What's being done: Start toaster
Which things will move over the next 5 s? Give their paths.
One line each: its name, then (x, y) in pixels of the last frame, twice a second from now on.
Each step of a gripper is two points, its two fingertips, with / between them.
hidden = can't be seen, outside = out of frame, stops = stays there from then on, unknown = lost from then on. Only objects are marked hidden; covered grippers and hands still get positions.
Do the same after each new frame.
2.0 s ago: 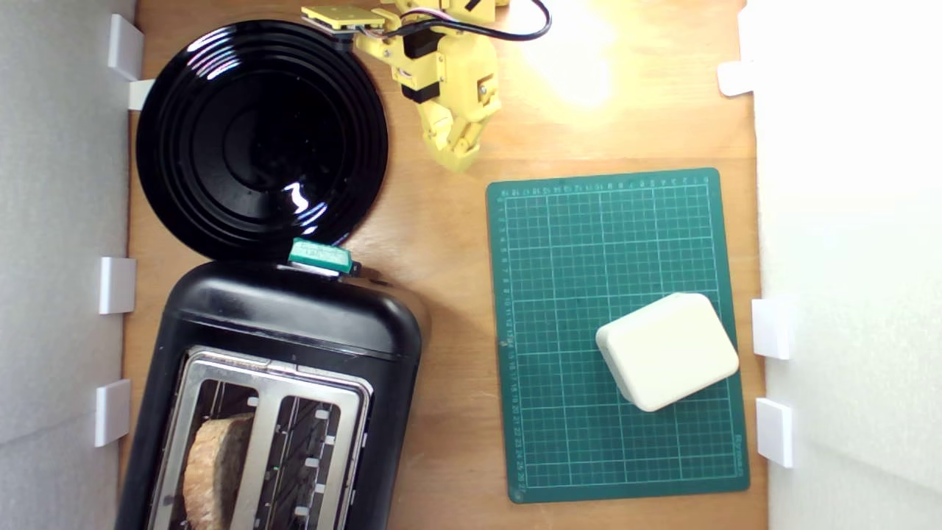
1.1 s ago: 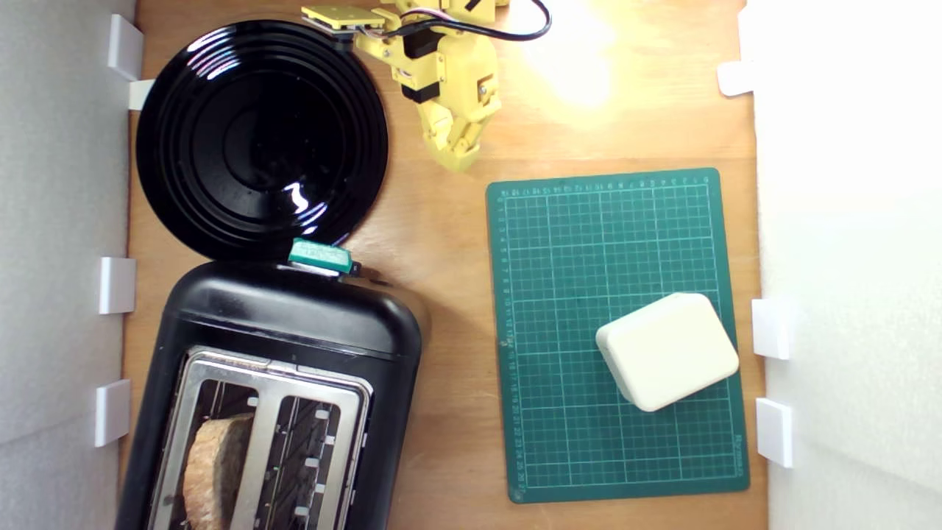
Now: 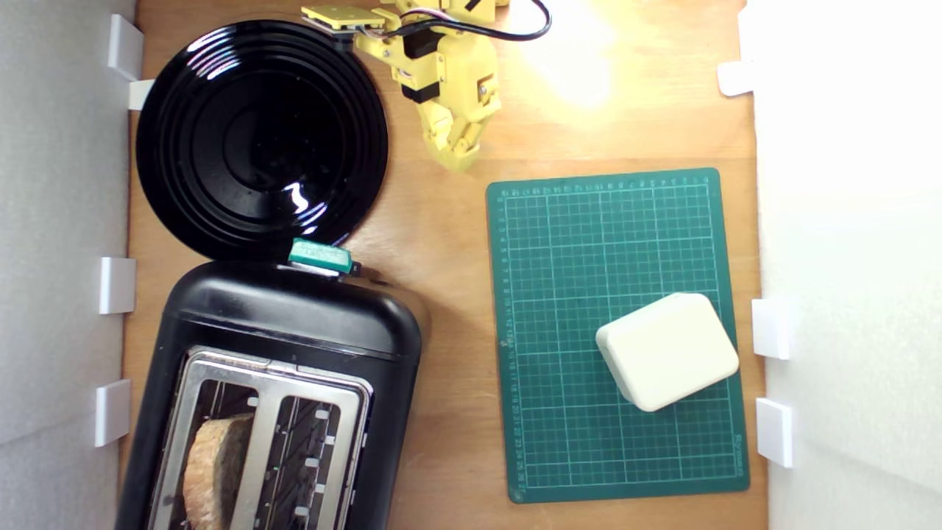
slice of bread: (216, 474) (216, 474) (216, 474) (216, 474) (216, 474) (216, 474) (216, 474) (216, 474) (222, 468) (232, 459) (241, 451)
yellow gripper: (452, 168)/(461, 168) (452, 168)/(461, 168) (445, 169)/(454, 169) (411, 170)/(421, 172) (367, 171)/(378, 175) (326, 229)/(338, 233) (307, 260)/(319, 264) (309, 262)/(321, 267) (315, 264)/(327, 268) (319, 265)/(330, 269) (322, 266)/(334, 269)

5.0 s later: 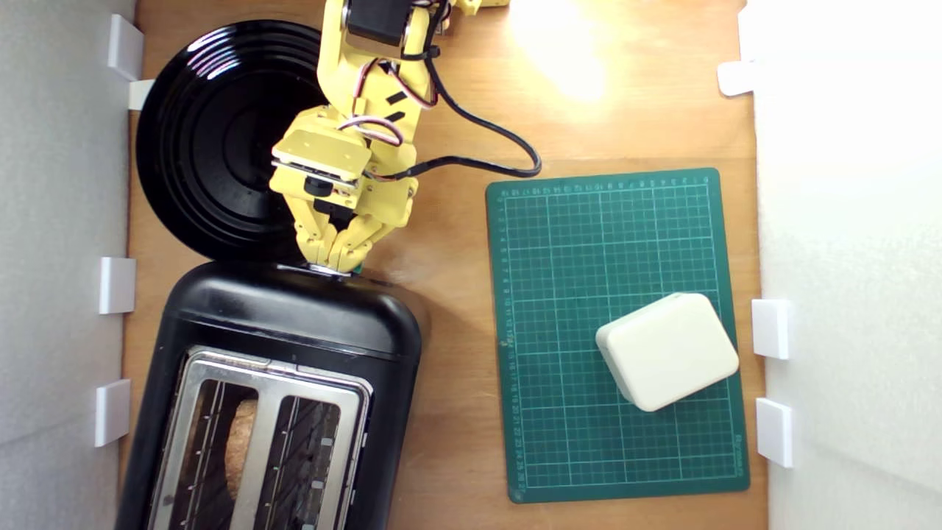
yellow gripper: (322, 266)/(334, 269) (325, 268)/(337, 271) (325, 266)/(337, 269) (329, 270)/(340, 273) (331, 271)/(341, 274) (331, 271)/(341, 273) (331, 269)/(341, 272) (332, 270)/(342, 273) (355, 258)/(366, 260) (409, 218)/(422, 220) (435, 192)/(448, 193)

